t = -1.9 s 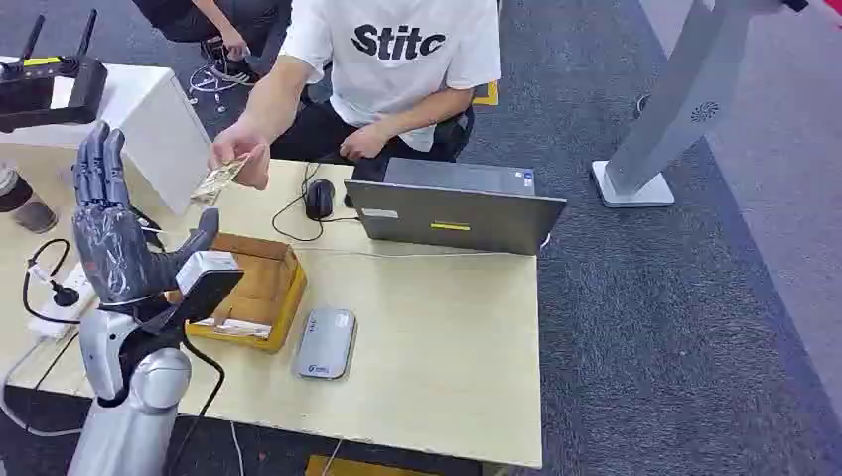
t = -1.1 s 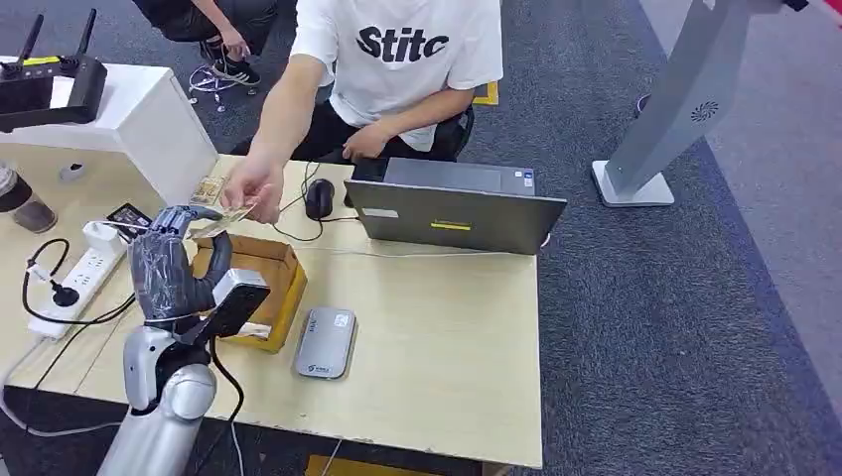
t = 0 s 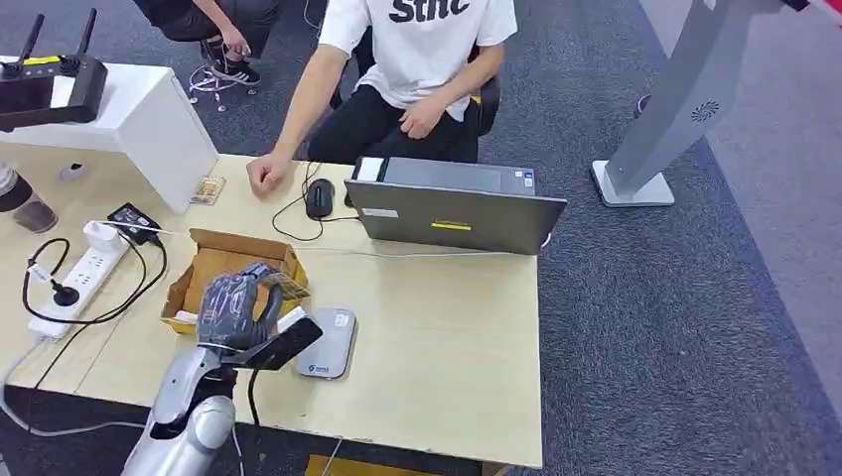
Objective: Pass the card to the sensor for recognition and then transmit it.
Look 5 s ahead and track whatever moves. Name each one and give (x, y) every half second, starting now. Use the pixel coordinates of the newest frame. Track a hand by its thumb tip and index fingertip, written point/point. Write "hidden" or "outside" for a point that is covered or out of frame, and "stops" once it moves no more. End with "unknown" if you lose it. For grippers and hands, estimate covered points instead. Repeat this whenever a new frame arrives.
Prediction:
yellow picture card: (286, 283) (310, 296) (323, 308) (328, 320) (322, 311) (277, 224) (247, 172) (267, 188) (272, 204) stops
robot hand: (276, 288)/(274, 271) (304, 297)/(300, 280) (320, 309)/(317, 292) (327, 321)/(328, 306) (323, 314)/(326, 299) (274, 227)/(272, 208) (239, 178)/(242, 162) (207, 259)/(168, 172) (167, 334)/(133, 250) (186, 333)/(165, 249) (200, 330)/(189, 247)
human hand on the left: (267, 187)/(257, 188) (271, 184)/(259, 186) (272, 182)/(260, 184) (271, 180)/(260, 182) (270, 179)/(258, 182) (265, 182)/(252, 189) (255, 168)/(245, 180) (262, 175)/(249, 184) (270, 197)/(255, 204) (261, 220)/(239, 226) (255, 234)/(229, 239)
human hand on the right: (401, 120)/(404, 131) (470, 74)/(474, 83) (507, 72)/(513, 80) (524, 101)/(530, 109) (536, 122)/(543, 130) (535, 115)/(540, 124) (534, 104)/(541, 112) (534, 120)/(542, 130) (547, 149)/(556, 159) (543, 154)/(556, 165) (540, 157)/(555, 168)

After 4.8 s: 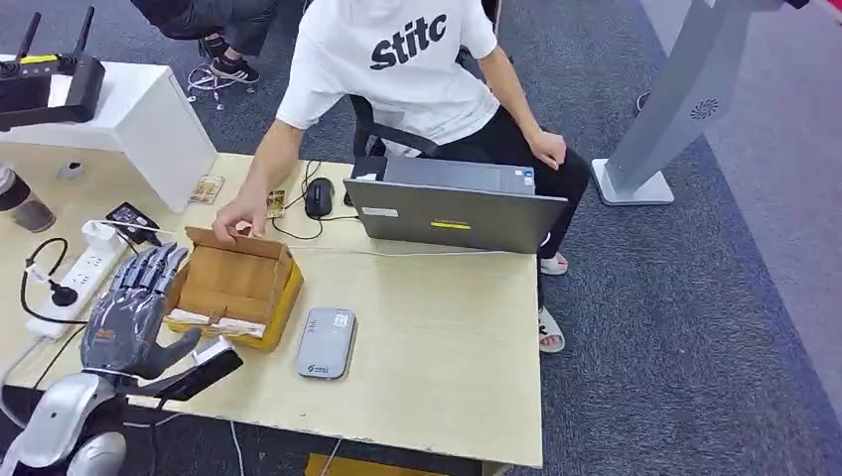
robot hand: (197, 333)/(184, 249) (204, 325)/(195, 244) (209, 321)/(203, 241) (212, 319)/(205, 238) (212, 322)/(207, 240) (210, 335)/(212, 255) (214, 341)/(219, 265) (220, 338)/(225, 280) (225, 330)/(231, 299) (225, 326)/(230, 310) (219, 312)/(224, 296)

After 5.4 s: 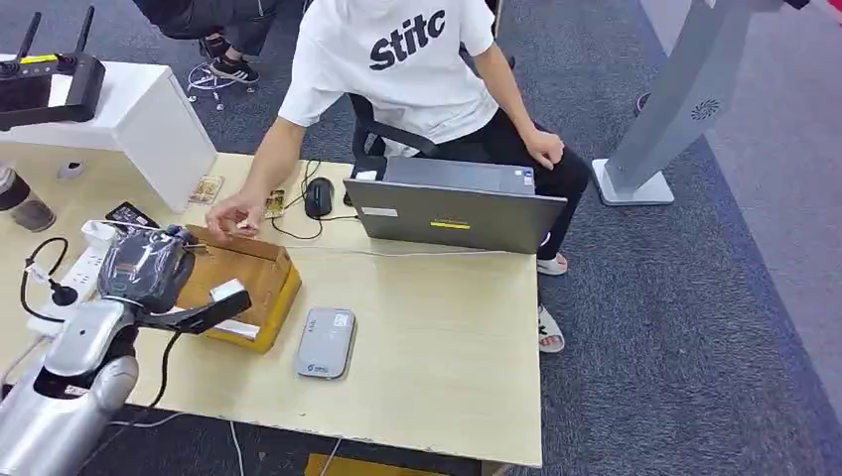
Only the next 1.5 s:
orange picture card: (188, 247) (194, 191) (223, 180) (258, 179)
robot hand: (189, 255)/(193, 239) (194, 202)/(197, 179) (149, 262)/(129, 237) (92, 349)/(43, 324)
human hand on the left: (242, 229)/(221, 238) (207, 184)/(199, 197) (224, 173)/(218, 186) (254, 170)/(247, 181)
human hand on the right: (538, 156)/(553, 168) (536, 156)/(549, 168) (542, 162)/(553, 174) (550, 169)/(559, 181)

